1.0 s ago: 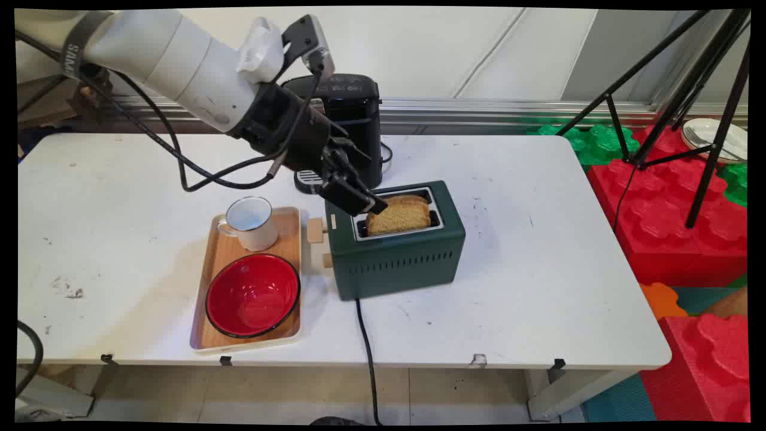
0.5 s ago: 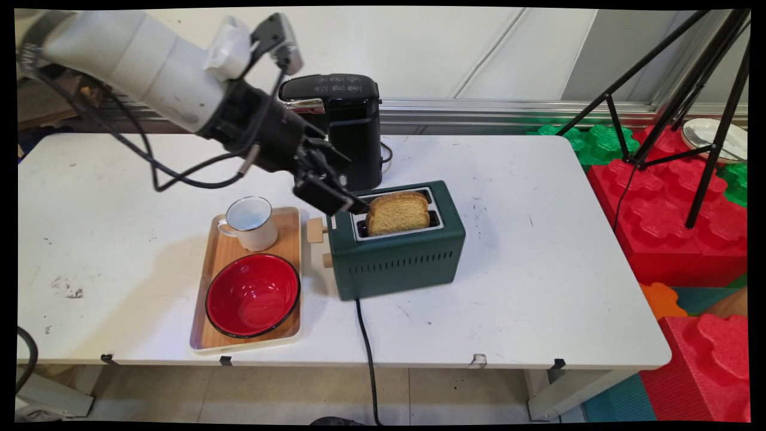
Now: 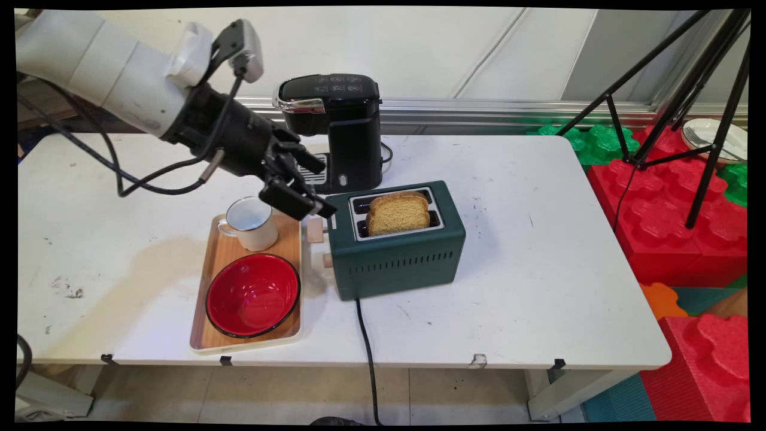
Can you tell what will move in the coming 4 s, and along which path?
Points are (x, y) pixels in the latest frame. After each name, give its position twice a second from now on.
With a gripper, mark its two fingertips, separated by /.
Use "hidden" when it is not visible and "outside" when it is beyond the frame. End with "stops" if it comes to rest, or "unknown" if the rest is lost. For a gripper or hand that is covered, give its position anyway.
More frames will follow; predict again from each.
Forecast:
beige toaster lever: (316, 230) (316, 230) (316, 230) (316, 230) (316, 231) (316, 232) (317, 238) (318, 245) (318, 251)
black robot gripper: (330, 212)/(321, 166) (318, 219)/(309, 176) (311, 219)/(308, 194) (311, 221)/(310, 203) (310, 222)/(312, 211) (310, 224)/(314, 220) (312, 232)/(316, 227) (314, 240)/(318, 235) (316, 247)/(320, 242)

